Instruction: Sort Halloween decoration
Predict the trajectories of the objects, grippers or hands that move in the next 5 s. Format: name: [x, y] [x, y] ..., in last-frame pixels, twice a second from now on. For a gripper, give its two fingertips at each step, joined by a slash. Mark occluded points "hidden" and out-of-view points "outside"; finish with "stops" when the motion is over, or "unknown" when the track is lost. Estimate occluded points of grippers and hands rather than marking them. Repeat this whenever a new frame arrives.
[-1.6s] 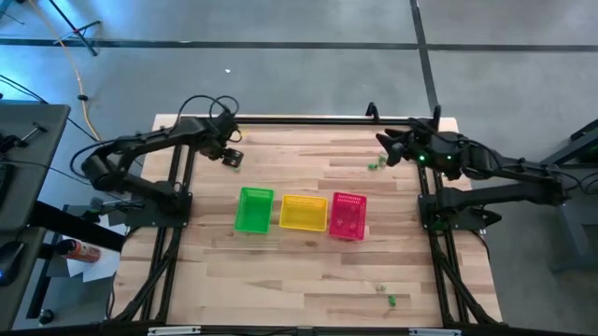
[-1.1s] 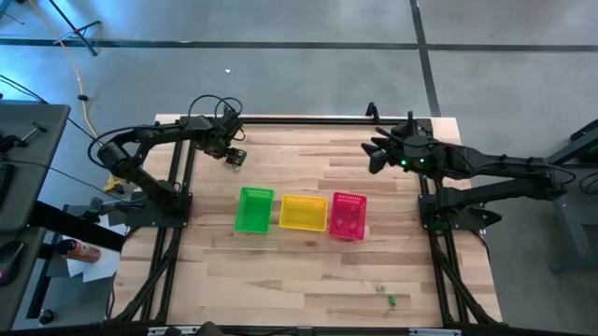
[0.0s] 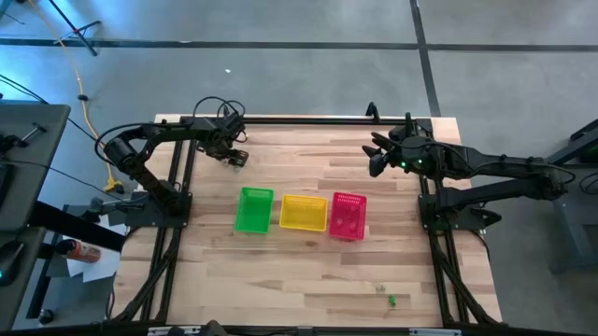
small orange Halloween decoration: hidden hidden hidden hidden hidden [264, 127] [284, 146] [319, 167] [343, 190] [347, 211] [345, 219]
robot's left gripper: [221, 158]/[232, 162] [224, 159]/[234, 163] [226, 161]/[232, 164] [225, 159]/[229, 161] [228, 148]/[232, 150] [268, 125]/[269, 128] [281, 141]/[281, 146] [314, 163]/[314, 169] [350, 190]/[349, 195] [348, 210]/[347, 216] [344, 202]/[344, 213]
robot's right gripper: [363, 146]/[372, 140] [363, 146]/[372, 140] [363, 146]/[372, 140] [363, 146]/[372, 140] [364, 145]/[373, 139] [356, 139]/[364, 133] [344, 143]/[348, 133] [351, 120]/[357, 111] stops

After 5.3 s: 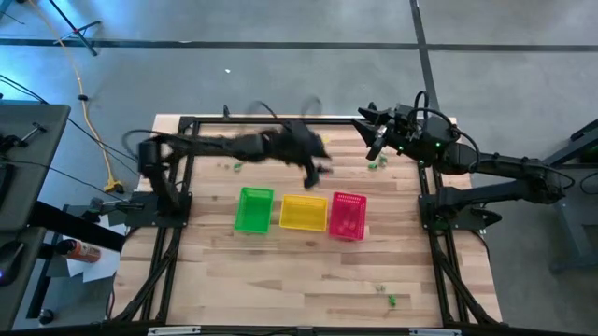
robot's left gripper: [330, 158]/[332, 169] [291, 127]/[294, 139] [284, 132]/[287, 143] [253, 124]/[261, 130] [242, 150]/[250, 156] [239, 156]/[246, 163] [241, 157]/[247, 162] [243, 157]/[245, 159] [250, 146]/[251, 148] [272, 135]/[273, 136] [307, 140]/[307, 142]
robot's right gripper: [352, 119]/[358, 110] [352, 119]/[358, 110] [352, 119]/[359, 110] [352, 118]/[359, 110] [351, 121]/[359, 114] [351, 122]/[359, 115] [351, 123]/[359, 116] [351, 123]/[359, 116] [351, 123]/[359, 116] [351, 123]/[359, 116] [345, 139]/[349, 130]

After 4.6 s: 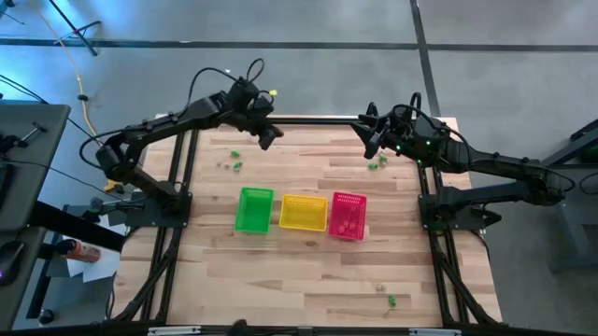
small orange Halloween decoration: hidden hidden [312, 144] [331, 182] [341, 201] [341, 214] [341, 221] stops
robot's left gripper: [280, 134]/[281, 135] [310, 144]/[309, 146] [313, 145]/[312, 147] [337, 186]/[337, 188] [340, 207]/[340, 209] [340, 198]/[339, 208] [287, 101]/[289, 113] [267, 129]/[267, 140] [267, 126]/[267, 138] stops
robot's right gripper: [351, 123]/[358, 116] [345, 141]/[348, 132] [345, 141]/[348, 132] [347, 134]/[350, 124] [347, 134]/[350, 124] [347, 134]/[350, 124] [347, 132]/[351, 122] [347, 132]/[351, 123] [358, 144]/[367, 137] [371, 164]/[377, 155] [371, 168]/[376, 159]

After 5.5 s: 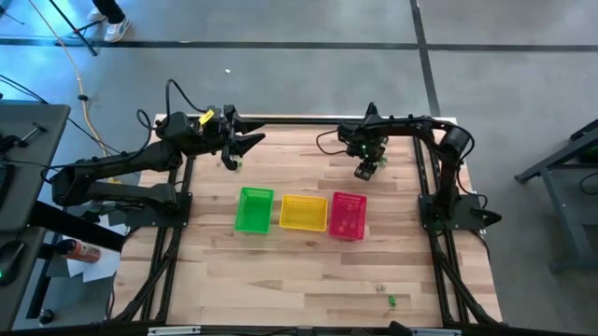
small green Halloween decoration: hidden hidden [287, 161] [271, 184] [259, 202] [257, 208] stops
robot's left gripper: [265, 124]/[266, 135] [258, 115]/[257, 126] [254, 112]/[252, 123] [254, 112]/[252, 123] [254, 112]/[252, 123] [254, 112]/[252, 123] [254, 112]/[252, 123] [264, 124]/[263, 134] [266, 131]/[267, 143] [265, 122]/[270, 131] [229, 141]/[237, 147]
robot's right gripper: [372, 172]/[377, 163] [366, 167]/[366, 166] [303, 153]/[303, 153] [267, 186]/[267, 186] [259, 203]/[259, 203] [259, 204]/[260, 197] [287, 174]/[287, 163] [325, 157]/[327, 147] [328, 152]/[330, 140] stops

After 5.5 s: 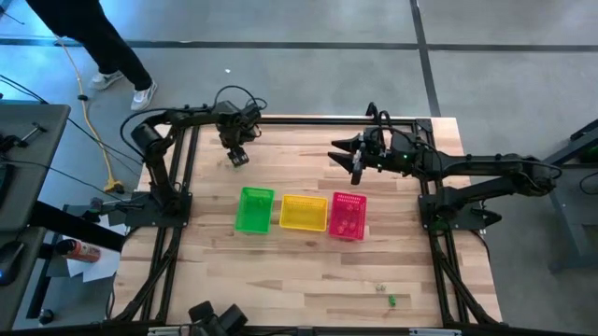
small green Halloween decoration: hidden hidden hidden hidden hidden [277, 142] [278, 146] [269, 166] [259, 183] hidden hidden
robot's left gripper: [228, 148]/[232, 156] [234, 146]/[235, 155] [234, 154]/[234, 157] [233, 154]/[233, 154] [253, 130]/[254, 130] [272, 129]/[272, 129] [282, 152]/[282, 153] [278, 158]/[278, 159] [254, 196]/[254, 196] [254, 207]/[255, 210] [254, 204]/[255, 211]

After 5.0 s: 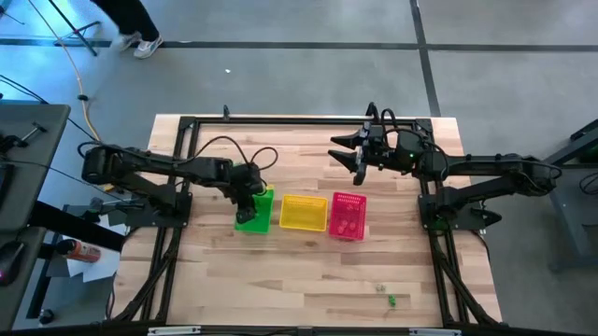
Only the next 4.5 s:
robot's left gripper: [254, 204]/[255, 211] [277, 144]/[277, 157] [277, 135]/[277, 146] [277, 136]/[277, 148] [277, 141]/[277, 153] stops
robot's right gripper: [328, 151]/[331, 140] [328, 148]/[331, 136] [342, 146]/[349, 137] [380, 138]/[391, 136] [380, 160]/[391, 157] [378, 160]/[389, 157] stops

